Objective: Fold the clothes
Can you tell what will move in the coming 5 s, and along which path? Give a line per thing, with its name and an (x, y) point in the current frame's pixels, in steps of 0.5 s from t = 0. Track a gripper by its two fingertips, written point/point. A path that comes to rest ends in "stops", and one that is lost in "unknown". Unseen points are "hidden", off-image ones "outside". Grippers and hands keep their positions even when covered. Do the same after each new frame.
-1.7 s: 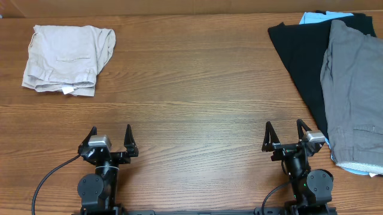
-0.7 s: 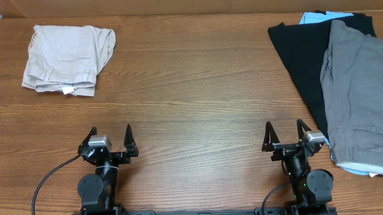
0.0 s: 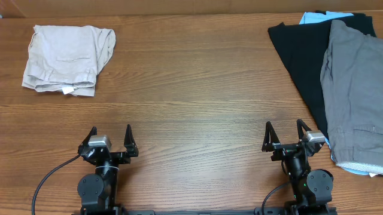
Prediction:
robot's left gripper: (96, 128)/(128, 126) (96, 128)/(128, 126) (96, 128)/(128, 126) (96, 128)/(128, 126) (101, 123)/(133, 125) (91, 119)/(128, 122) (84, 95)/(122, 97) (92, 68)/(126, 67) (104, 75)/(134, 73) (105, 75)/(134, 73) (104, 70)/(133, 69)
robot's right gripper: (268, 122)/(298, 120) (268, 122)/(298, 120) (268, 122)/(298, 120) (268, 122)/(298, 120) (275, 118)/(307, 112) (286, 113)/(323, 105) (288, 64)/(330, 58) (264, 42)/(298, 39) (325, 52)/(354, 67) outside outside

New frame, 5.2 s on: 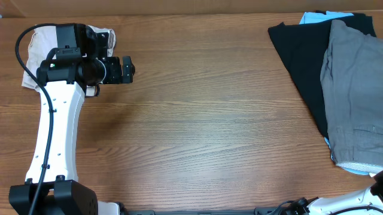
gray shorts: (357, 98) (357, 98) (357, 98) (357, 98) (357, 98) (357, 98) (356, 98) (327, 101) (283, 106) (247, 111) (238, 114)
robot's left gripper: (104, 71)/(134, 69) (104, 71)/(134, 70) (104, 71)/(134, 70) (104, 70)/(134, 69) (104, 69)/(133, 68) (104, 69)/(133, 68) (104, 68)/(133, 67) (96, 46)/(127, 46) (80, 50)/(111, 48) (49, 60)/(81, 53) (48, 59)/(81, 53)
robot's right gripper: outside outside outside outside outside outside outside (336, 69)/(336, 69) (219, 71)/(219, 71) (159, 112)/(159, 112) (151, 112)/(169, 106)

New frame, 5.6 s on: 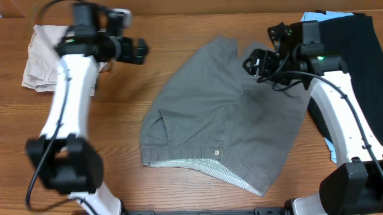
gray shorts: (226, 117) (226, 117) (226, 117) (199, 106) (203, 108) (206, 111) (205, 111) (205, 111) (205, 111) (200, 108) (193, 103)
robot's left gripper: (125, 45)/(151, 50) (173, 58)/(194, 67) (181, 73)/(182, 73) (156, 60)/(156, 60) (186, 94)/(204, 110) (168, 78)/(192, 93) (127, 86)/(155, 84) (142, 86)/(165, 78) (152, 84)/(164, 78) (149, 62)/(149, 62) (120, 22)/(120, 22)
robot's right gripper: (244, 66)/(266, 72) (250, 69)/(274, 74) (250, 68)/(275, 73) (249, 68)/(272, 73) stops

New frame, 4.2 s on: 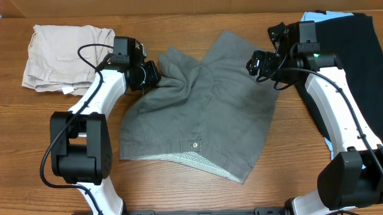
gray shorts: (205, 110) (196, 106) (192, 102) (192, 100) (194, 100) (194, 100) (194, 100) (194, 100) (194, 100) (194, 100) (193, 89)
robot's left gripper: (157, 77)/(159, 77) (133, 35)/(133, 35) (111, 29)/(128, 30) (89, 49)/(121, 48) (85, 72)/(121, 70) (95, 123)/(129, 113) (110, 148)/(138, 138) (114, 150)/(141, 142) (115, 149)/(142, 142) (132, 141)/(133, 140) (130, 133)/(130, 133)
robot's right gripper: (247, 67)/(271, 72) (247, 66)/(271, 71) (247, 66)/(271, 71) (247, 74)/(270, 79) (245, 96)/(269, 101) (226, 140)/(257, 145) (224, 156)/(252, 162) (225, 162)/(250, 167) (227, 167)/(249, 171) (228, 168)/(236, 170) (243, 132)/(244, 132)

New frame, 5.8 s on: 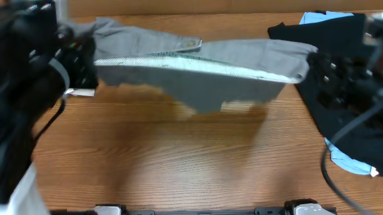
gray shorts: (190, 64) (110, 121) (93, 119) (114, 91) (131, 78) (132, 78) (132, 77) (136, 74) (164, 66) (198, 74) (206, 111)
robot's left gripper: (86, 45)/(86, 45) (43, 80)/(43, 80) (80, 48)/(81, 48) (92, 20)/(92, 20) (115, 13)/(115, 13) (115, 13)/(115, 13) (116, 14)/(116, 14) (116, 15)/(116, 15) (123, 18)/(124, 18) (118, 19)/(118, 19) (102, 89)/(102, 90)
robot's right gripper: (314, 56)/(314, 56) (359, 81)/(359, 81) (296, 62)/(298, 62) (232, 66)/(250, 63) (186, 73)/(206, 68) (178, 74)/(199, 71) (174, 69)/(194, 68) (197, 74)/(215, 75) (240, 53)/(240, 53) (286, 37)/(287, 37) (328, 86)/(328, 86)

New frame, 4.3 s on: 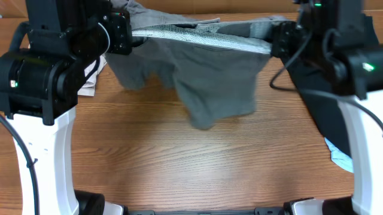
gray shorts: (194, 59) (203, 96) (203, 123) (200, 128) (200, 122) (199, 114) (199, 106) stops
robot's left gripper: (122, 16)/(123, 16) (101, 58)/(101, 58) (110, 93)/(111, 93) (138, 82)/(138, 82) (136, 39)/(152, 37) (123, 34)/(154, 35) (126, 55)/(155, 58) (129, 51)/(158, 52) (136, 50)/(165, 51) (136, 58)/(165, 59) (139, 50)/(167, 53)
robot's right gripper: (274, 34)/(274, 34) (314, 57)/(314, 57) (303, 80)/(303, 80) (259, 71)/(260, 71) (240, 35)/(254, 35) (236, 41)/(262, 42) (230, 61)/(250, 62) (220, 55)/(221, 55) (216, 57)/(216, 57) (229, 48)/(229, 48) (236, 47)/(236, 47)

